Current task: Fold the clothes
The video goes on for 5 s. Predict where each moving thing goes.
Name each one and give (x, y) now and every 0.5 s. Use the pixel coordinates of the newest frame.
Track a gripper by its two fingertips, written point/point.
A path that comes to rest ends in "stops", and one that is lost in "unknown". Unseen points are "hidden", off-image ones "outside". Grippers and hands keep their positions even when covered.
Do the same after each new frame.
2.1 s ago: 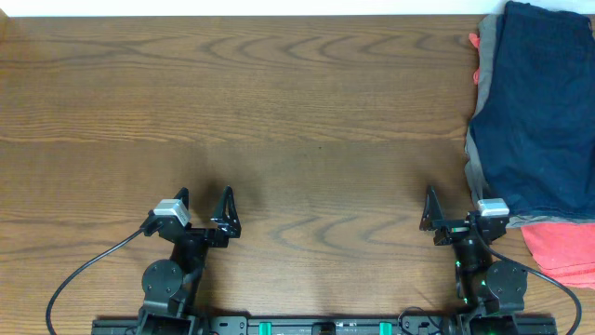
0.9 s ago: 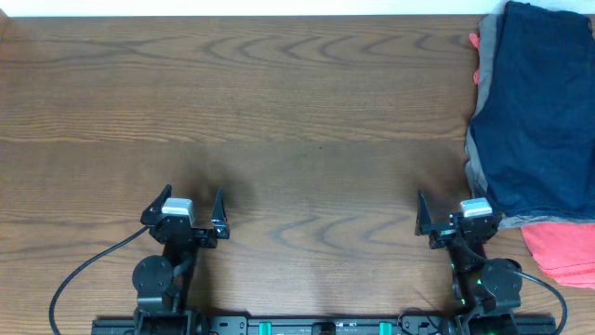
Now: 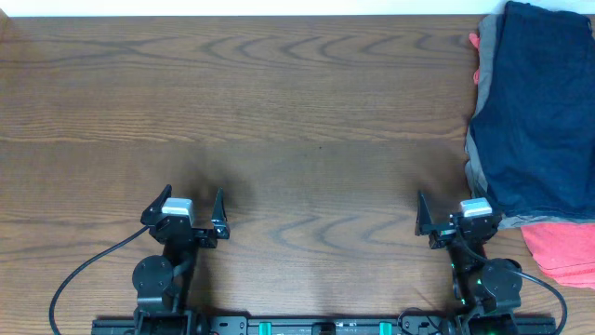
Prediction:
navy blue shorts: (542, 114) (542, 114) (542, 114) (542, 114) (542, 114) (542, 114) (542, 114) (542, 114) (542, 114) (538, 110) (433, 117)
robot's left gripper: (173, 187)/(221, 191) (173, 187)/(222, 191) (174, 186)/(223, 191) (175, 140)/(224, 146) (187, 120)/(232, 125) (192, 123)/(235, 127) (192, 122)/(235, 127) (192, 121)/(235, 122) (192, 118)/(235, 119) (192, 115)/(235, 116) (191, 111)/(235, 112)
robot's right gripper: (420, 191)/(471, 182) (420, 191)/(471, 181) (425, 183)/(480, 173) (434, 146)/(495, 132) (418, 96)/(468, 83) (481, 78)/(534, 78) (587, 115)/outside (591, 136)/outside outside outside (403, 60)/(403, 60)

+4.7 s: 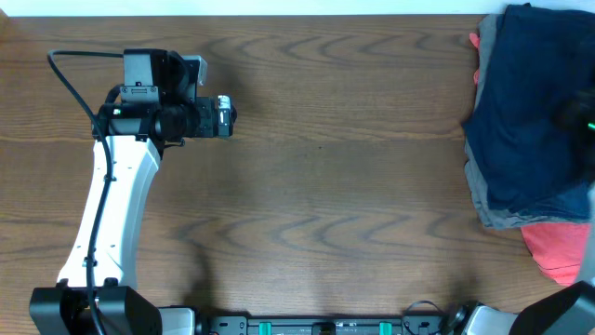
navy blue shorts: (535, 108) (381, 121) (298, 134) (268, 143) (265, 144) (265, 144) (265, 144) (266, 144) (277, 143) (305, 143) (337, 147)
robot's left gripper: (192, 112)/(235, 113) (186, 112)/(229, 112) (159, 119)/(203, 113) (159, 118)/(203, 112) (150, 118)/(194, 111) (122, 132)/(164, 116) (122, 134)/(165, 118) (123, 135)/(165, 119) stops
robot's right gripper: (569, 86)/(569, 86) (320, 90)/(320, 90) (239, 131)/(239, 131) (237, 133)/(258, 116) (224, 124)/(242, 110) (203, 147)/(216, 136) (220, 144)/(220, 144) (245, 124)/(245, 124) (355, 127)/(355, 127) (422, 128)/(422, 128) (457, 133)/(482, 138)

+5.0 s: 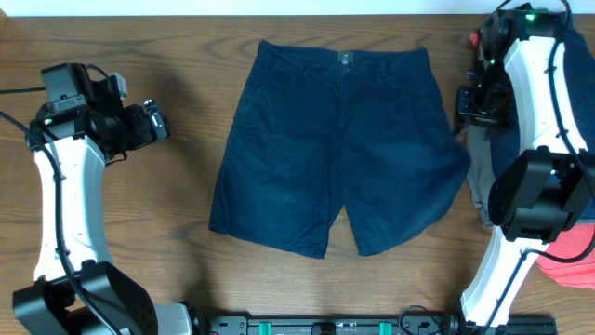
navy blue shorts: (338, 147) (338, 147) (338, 147) (338, 147) (338, 148) (295, 159) (258, 167) (258, 167) (258, 167) (268, 164) (292, 157)
robot's left gripper: (127, 137)/(168, 121) (177, 86)/(219, 86) (223, 79)/(260, 89) (242, 91)/(276, 103) (256, 101)/(260, 102) (203, 125)/(204, 125) (138, 201)/(161, 186) (93, 154)/(133, 128) (97, 114)/(144, 95) (111, 100)/(161, 88) (143, 104)/(188, 96)
robot's right gripper: (453, 132)/(486, 138) (413, 103)/(454, 107) (404, 102)/(443, 103) (399, 97)/(435, 99) (400, 96)/(430, 98) (383, 84)/(407, 84) (365, 84)/(390, 86) (342, 127)/(373, 126) (338, 166)/(368, 164) (352, 151)/(379, 154) (391, 84)/(412, 92)

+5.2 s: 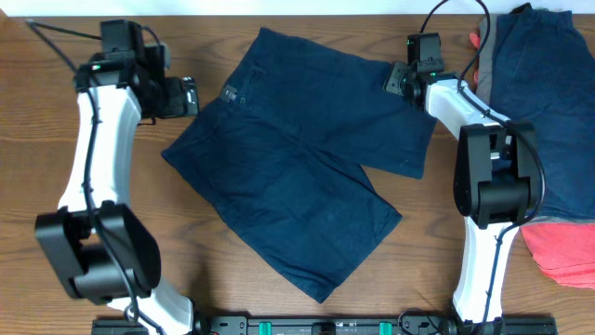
navy blue shorts: (301, 154) (301, 154) (301, 154) (301, 154) (302, 155) (299, 160) (281, 170) (280, 170) (280, 170) (281, 169) (309, 134)
robot's left gripper: (154, 108)/(198, 104) (167, 137)/(209, 136) (151, 158)/(188, 151) (156, 157)/(186, 149) (170, 159)/(177, 157) (168, 175)/(169, 174) (143, 198)/(147, 196) (114, 187)/(152, 164) (77, 144)/(124, 119) (79, 148)/(126, 123) (93, 150)/(140, 128)
robot's right gripper: (392, 75)/(412, 83) (398, 67)/(425, 74) (382, 76)/(410, 81) (378, 82)/(395, 84) (380, 83)/(394, 84) (381, 85)/(393, 87) (374, 92)/(389, 94) (348, 129)/(376, 129) (307, 172)/(334, 163) (313, 176)/(340, 166) (344, 124)/(368, 120)

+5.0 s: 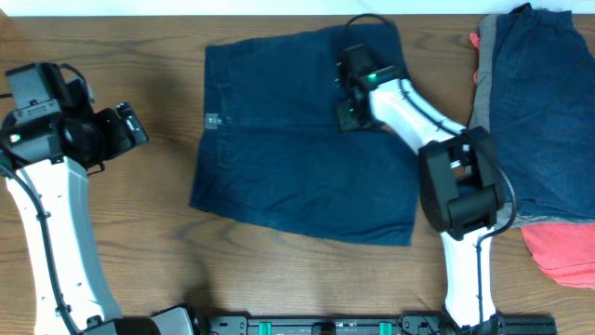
robot's left gripper: (93, 150)/(140, 128) (106, 150)/(153, 129) (141, 205)/(173, 168) (188, 203)/(210, 172) (198, 218)/(216, 190) (206, 208)/(216, 194) (212, 198)/(212, 197) (211, 198)/(212, 197) (211, 198)/(212, 197) (209, 195)/(210, 194) (197, 177)/(198, 176)
robot's right gripper: (344, 124)/(368, 120) (343, 115)/(382, 115) (395, 131)/(441, 145) (408, 180)/(440, 197) (408, 196)/(433, 210) (401, 199)/(420, 209) (397, 221)/(412, 230) (392, 238)/(412, 251) (398, 226)/(415, 239) (409, 230)/(409, 230) (439, 183)/(439, 183)

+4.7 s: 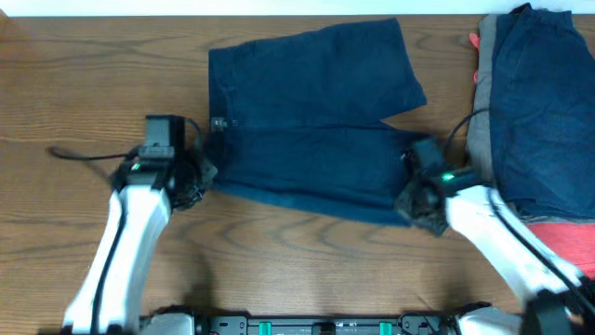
navy blue shorts: (314, 125) (313, 138) (311, 152) (305, 141) (298, 122) (290, 116) (286, 108) (288, 129) (288, 149) (285, 152) (283, 152)
robot's left gripper: (205, 175)/(205, 174) (193, 189)/(194, 189) (187, 199)/(188, 198) (187, 156)/(188, 156) (184, 127)/(185, 126) (178, 123)/(179, 123) (156, 135)/(156, 135) (148, 172)/(149, 171) (155, 172)/(156, 171) (166, 156)/(167, 156) (170, 157)/(175, 154)
robot's right gripper: (416, 211)/(416, 211) (449, 188)/(449, 188) (432, 145)/(432, 145) (400, 96)/(400, 96) (375, 74)/(375, 74) (376, 78)/(376, 78) (403, 84)/(403, 84) (425, 112)/(425, 112) (399, 86)/(399, 86) (373, 92)/(373, 92) (360, 93)/(365, 93)

